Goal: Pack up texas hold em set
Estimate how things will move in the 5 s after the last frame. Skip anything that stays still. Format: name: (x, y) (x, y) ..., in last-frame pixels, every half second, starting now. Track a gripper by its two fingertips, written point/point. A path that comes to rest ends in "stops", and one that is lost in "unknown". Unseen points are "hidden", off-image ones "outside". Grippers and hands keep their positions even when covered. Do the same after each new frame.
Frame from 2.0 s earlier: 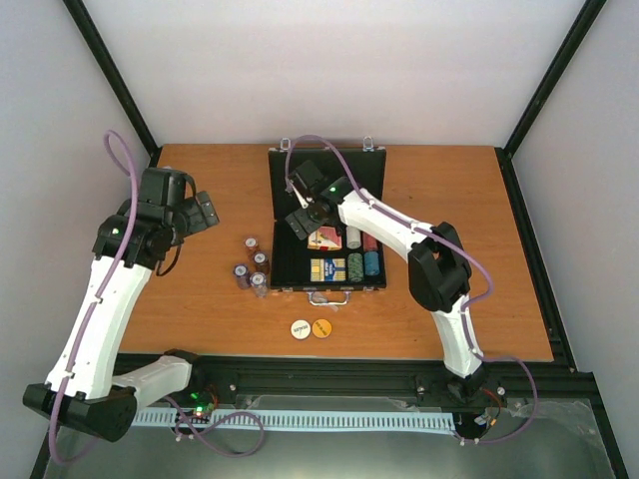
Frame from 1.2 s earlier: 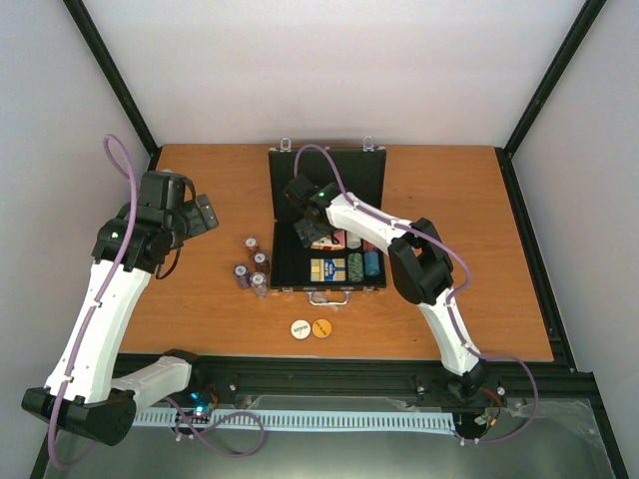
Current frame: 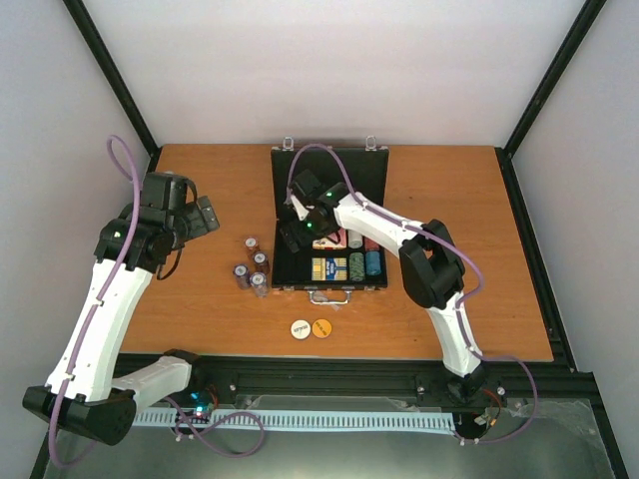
robot's right gripper: (288, 245)/(317, 231) (289, 254)/(319, 241) (296, 250)/(327, 236) (311, 322)/(339, 297) (316, 334)/(340, 310) (315, 336)/(338, 312) (313, 340)/(334, 316) (317, 334)/(328, 322) (319, 332)/(330, 320) (316, 270)/(330, 260) (326, 242)/(339, 235)

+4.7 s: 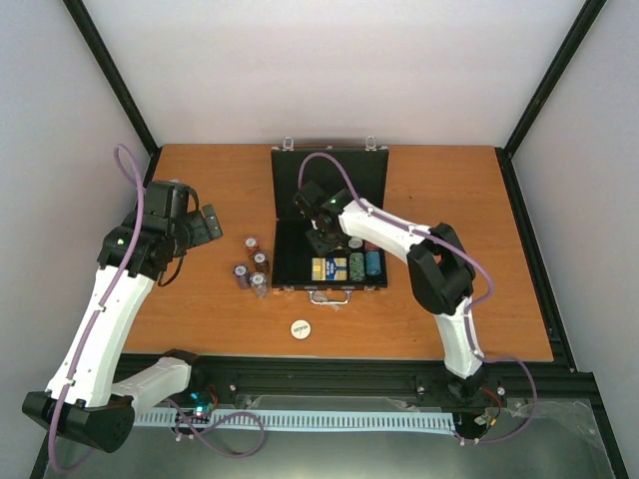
robot's left gripper: (171, 233)/(212, 219) (169, 232)/(211, 219) (170, 232)/(212, 219) (170, 232)/(212, 219) (170, 233)/(212, 219) (172, 236)/(214, 223) (174, 239)/(215, 226) (174, 241)/(216, 228) stops
robot's right gripper: (321, 247)/(335, 239) (328, 240)/(341, 232) (326, 238)/(350, 224) (314, 244)/(342, 226) (297, 307)/(322, 281) (288, 339)/(309, 311) (291, 341)/(312, 316) (293, 340)/(312, 316) (296, 334)/(307, 320) (299, 334)/(310, 320) (307, 298)/(319, 285)

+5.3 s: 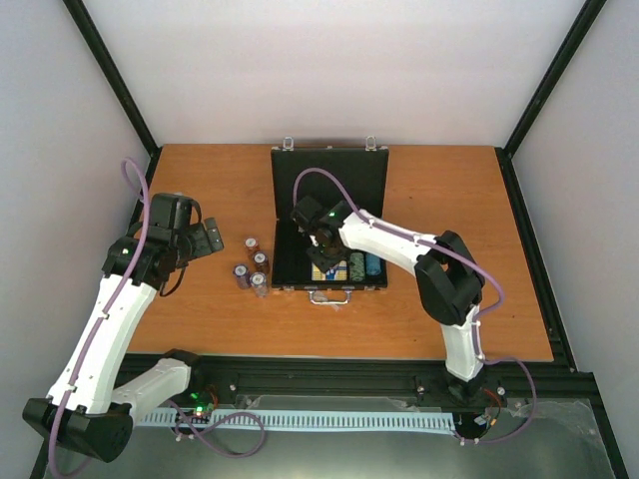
robot's left gripper: (173, 245)/(214, 232) (172, 245)/(213, 232) (172, 246)/(213, 233) (172, 245)/(213, 233) (172, 246)/(213, 233) (172, 247)/(214, 234) (173, 248)/(214, 235) (171, 245)/(213, 232) (160, 237)/(203, 223) stops
robot's right gripper: (323, 265)/(336, 255) (327, 265)/(340, 256) (328, 266)/(341, 257) (328, 267)/(342, 259) (327, 270)/(341, 262) (326, 271)/(342, 261) (322, 273)/(347, 258) (298, 248)/(330, 231) (248, 270)/(273, 249) (251, 289)/(274, 270) (249, 293)/(272, 274)

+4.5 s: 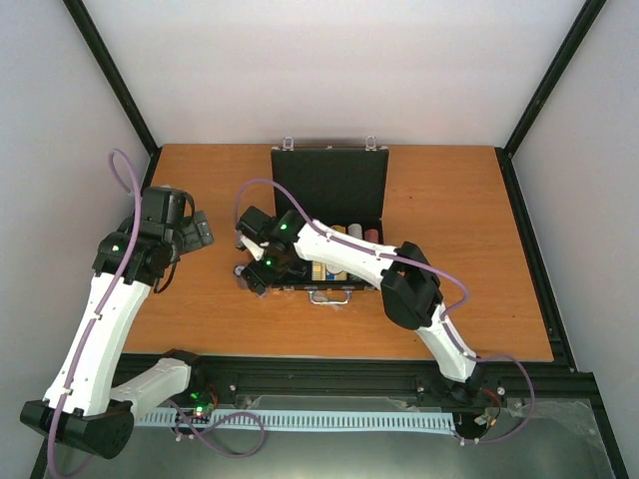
pale lilac chip stack: (260, 284) (260, 284) (260, 284) (265, 283) hidden hidden hidden (303, 243) hidden hidden hidden
robot's right gripper: (251, 290)/(274, 270) (249, 293)/(271, 274) (255, 290)/(265, 281) (259, 290)/(269, 280) (289, 252)/(297, 241) (295, 233)/(303, 222) (293, 247)/(309, 228) (278, 243)/(299, 219) (250, 270)/(267, 246) (255, 275)/(271, 252) (257, 267)/(263, 258)

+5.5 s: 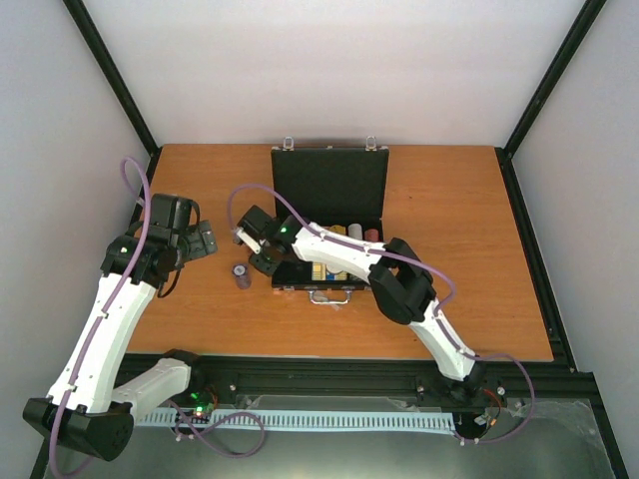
robot's right gripper: (260, 264)/(268, 253) (275, 240)/(284, 229) (280, 237)/(289, 226) (280, 240)/(289, 230) (274, 248)/(291, 230) (258, 248)/(276, 228) (244, 257)/(261, 239) (243, 250)/(252, 240) (244, 249)/(253, 239) (255, 239)/(264, 229) (271, 270)/(279, 258)

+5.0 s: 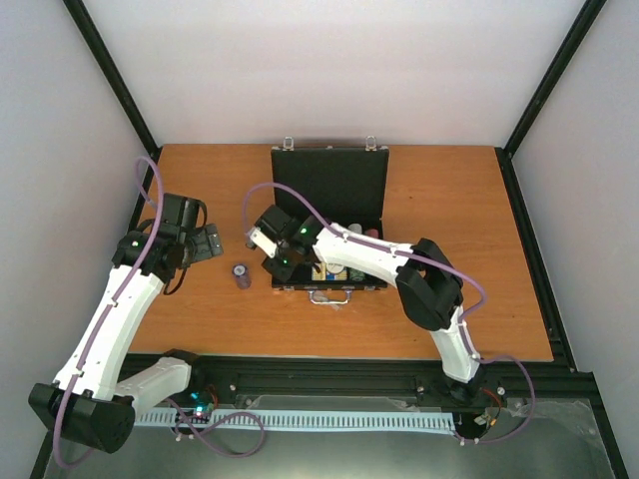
robot's right gripper: (271, 269)/(279, 257) (273, 269)/(280, 256) (274, 263)/(281, 251) (274, 271)/(282, 258) (275, 292)/(288, 270) (274, 305)/(293, 275) (285, 273)/(311, 247) (286, 275)/(312, 250) (285, 269)/(310, 244) (262, 274)/(284, 245) (231, 287)/(250, 259)

